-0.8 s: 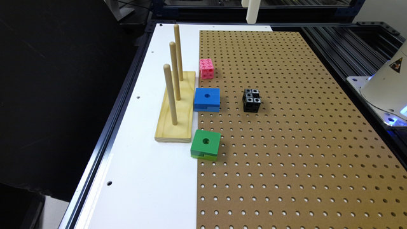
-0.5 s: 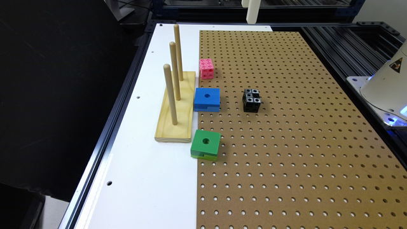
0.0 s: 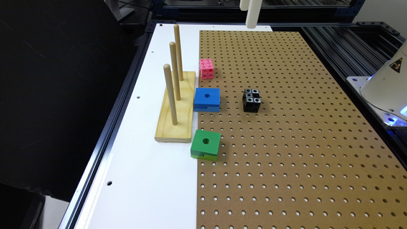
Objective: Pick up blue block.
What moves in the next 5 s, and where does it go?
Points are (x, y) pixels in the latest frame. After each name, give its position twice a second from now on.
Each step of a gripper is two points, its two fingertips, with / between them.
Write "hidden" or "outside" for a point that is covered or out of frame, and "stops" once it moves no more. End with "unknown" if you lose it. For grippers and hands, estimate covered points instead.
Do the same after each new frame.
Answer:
blue square block: (207, 100) (207, 100) (207, 100) (207, 100) (207, 100) (207, 100) (207, 100) (207, 100) (207, 100) (208, 98) (208, 89)
white robot gripper: (251, 27)/(244, 10) (237, 42)/(232, 23) (223, 57)/(220, 37) (219, 75)/(217, 54) (218, 92)/(215, 71) (215, 103)/(213, 82) (210, 107)/(209, 85) (206, 110)/(205, 89) (205, 112)/(205, 92) (205, 112)/(205, 95) (204, 104)/(204, 87)

